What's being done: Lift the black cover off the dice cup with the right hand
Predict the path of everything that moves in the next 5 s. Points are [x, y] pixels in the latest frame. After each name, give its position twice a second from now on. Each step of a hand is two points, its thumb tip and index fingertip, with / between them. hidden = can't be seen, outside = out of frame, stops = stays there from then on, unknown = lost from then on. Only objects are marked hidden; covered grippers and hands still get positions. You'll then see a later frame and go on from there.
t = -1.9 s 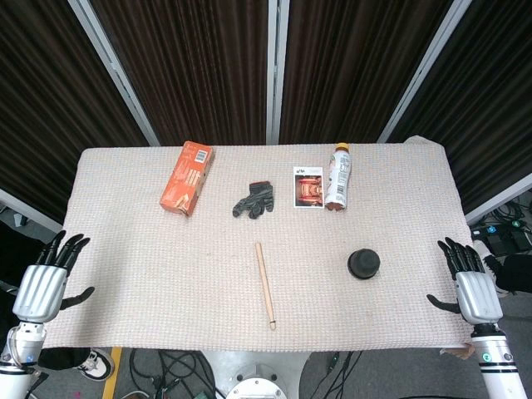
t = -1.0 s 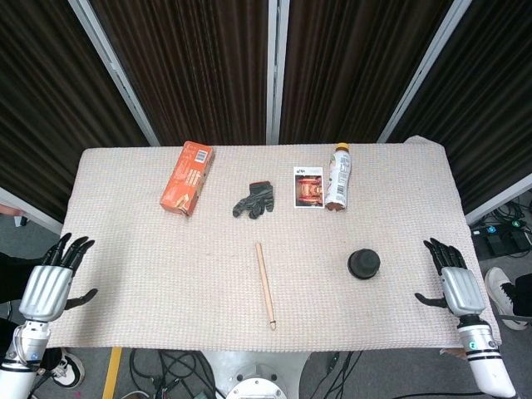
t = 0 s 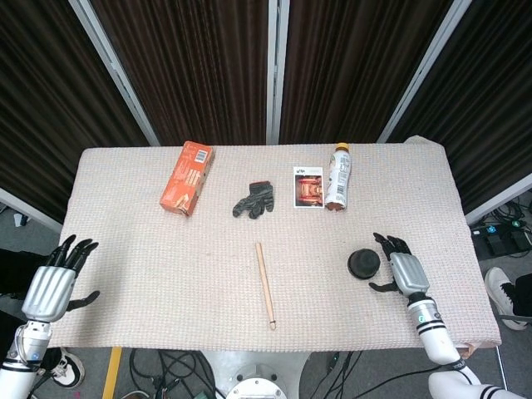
black dice cup cover: [364, 263] [364, 263] [364, 263] [364, 263] [364, 263] [366, 261] [370, 251] [382, 239] [401, 238] [407, 238] [401, 242]
black round dice cup base: [362, 263] [362, 263] [362, 263] [362, 263] [362, 263] [365, 261] [369, 252] [380, 239] [398, 238] [404, 237] [398, 242]
right robot hand: [369, 283]/[374, 234] [365, 283]/[369, 235] [362, 282]/[366, 235] [360, 279]/[365, 234] [360, 278]/[364, 234] [362, 276]/[366, 238] [367, 268]/[369, 235] [376, 257]/[380, 220] [394, 257]/[399, 220] [398, 256]/[405, 218] [394, 261]/[399, 223]

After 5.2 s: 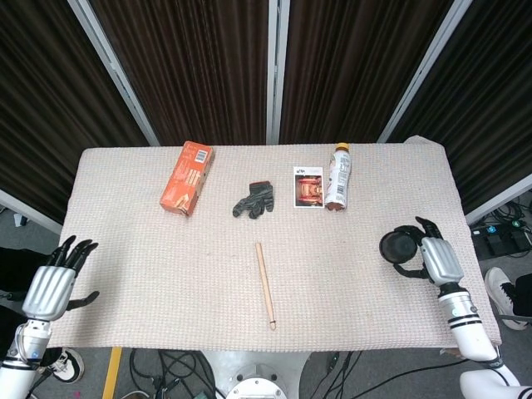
black dice cup cover: [398, 247] [332, 250] [361, 240] [350, 239] [314, 247] [292, 252] [290, 248] [298, 248] [332, 245] [342, 252] [348, 258]
black round dice cup base: [396, 247] [332, 251] [360, 241] [349, 239] [313, 247] [292, 252] [289, 248] [297, 248] [331, 246] [341, 253] [347, 259]
right robot hand: [394, 265]/[396, 229] [334, 267]/[328, 232] [361, 258]/[357, 223] [351, 256]/[346, 220] [318, 264]/[308, 229] [296, 269]/[285, 234] [294, 266]/[283, 231] [302, 265]/[291, 231] [334, 262]/[327, 228] [343, 268]/[337, 235] [349, 275]/[344, 239]

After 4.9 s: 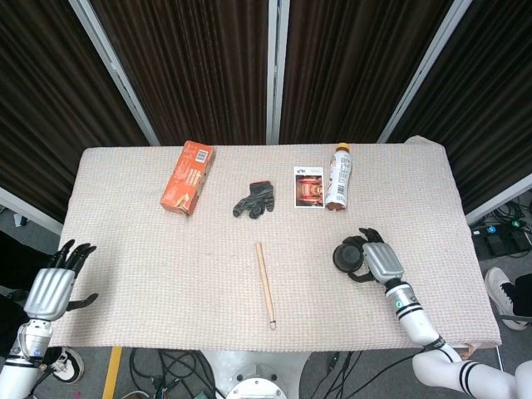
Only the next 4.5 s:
black dice cup cover: [348, 258] [349, 260] [349, 260] [349, 259] [349, 254] [377, 244] [397, 248] [396, 249] stops
right robot hand: [349, 273]/[343, 241] [350, 280]/[345, 232] [351, 278]/[347, 229] [349, 273]/[347, 224] [349, 271]/[347, 224] [374, 259]/[379, 212] [394, 263]/[403, 215] [406, 268]/[414, 217] [426, 276]/[430, 227] [428, 281]/[432, 233]

